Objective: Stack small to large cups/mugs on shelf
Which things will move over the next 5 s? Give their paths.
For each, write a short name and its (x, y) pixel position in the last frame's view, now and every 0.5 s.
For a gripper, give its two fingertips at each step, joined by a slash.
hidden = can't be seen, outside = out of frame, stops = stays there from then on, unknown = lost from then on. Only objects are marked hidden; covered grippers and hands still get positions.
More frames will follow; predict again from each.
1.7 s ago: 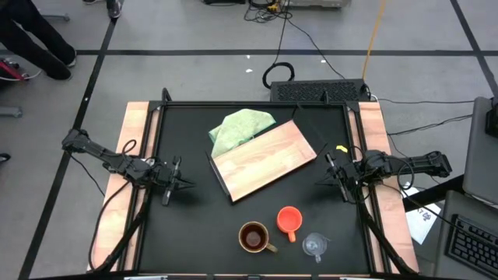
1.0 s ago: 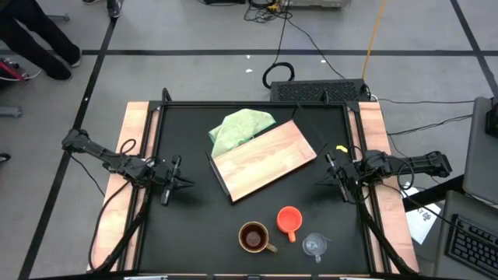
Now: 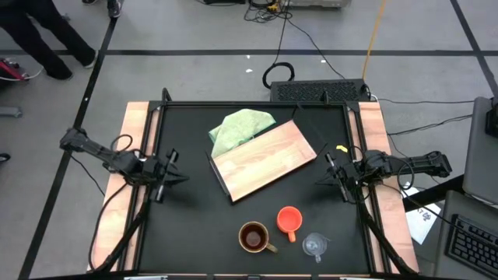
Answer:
left gripper: (189, 179)/(190, 177) (204, 184)/(205, 182) (217, 197)/(218, 195) (232, 208)/(233, 206) (244, 222)/(244, 219) (250, 233)/(252, 230) (251, 237)/(253, 234) (251, 239)/(254, 236) (246, 239)/(254, 235) (240, 239)/(251, 235) (239, 238)/(250, 235)

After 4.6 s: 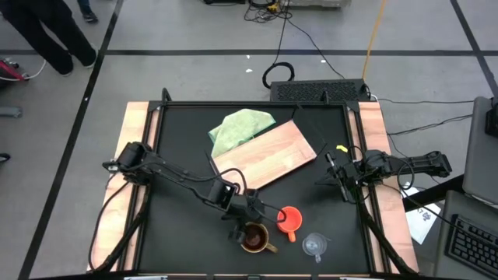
tan ceramic mug: (254, 237) (254, 237) (254, 237) (253, 236) (251, 236) (250, 236) (250, 235) (250, 234) (250, 231) (250, 222) (244, 211)
left gripper: (239, 239)/(251, 235) (239, 238)/(250, 235) (238, 237)/(249, 234) (238, 236)/(247, 234) (238, 236)/(245, 234) (237, 235)/(242, 233) (237, 233)/(242, 232) (237, 232)/(241, 230) (237, 229)/(241, 227) (237, 220)/(241, 219) (231, 208)/(235, 207)

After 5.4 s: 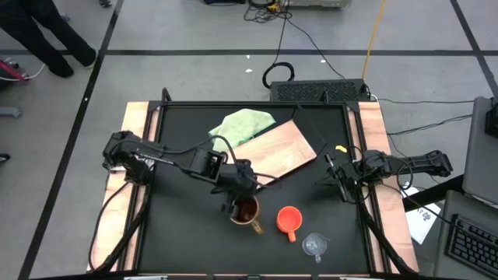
tan ceramic mug: (245, 210) (249, 200) (254, 189) (257, 176) (256, 174) (251, 174) (248, 170) (246, 164) (242, 163) (239, 164) (236, 165)
left gripper: (232, 207)/(236, 206) (236, 196)/(240, 196) (241, 186)/(244, 186) (245, 174)/(249, 173) (243, 171)/(247, 171) (239, 170)/(243, 170) (236, 166)/(240, 166) (233, 160)/(237, 160) (230, 160)/(234, 160) (227, 161)/(230, 161) (223, 162)/(227, 162)

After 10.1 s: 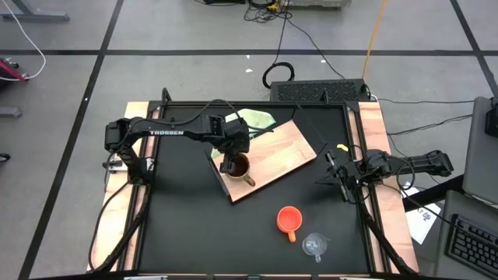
left gripper: (225, 166)/(229, 166) (225, 166)/(229, 166) (223, 167)/(231, 167) (222, 167)/(233, 167) (222, 166)/(235, 166) (221, 166)/(234, 165) (221, 164)/(234, 163) (220, 162)/(234, 161) (216, 161)/(229, 160) (206, 164)/(218, 161) (196, 166)/(209, 163)

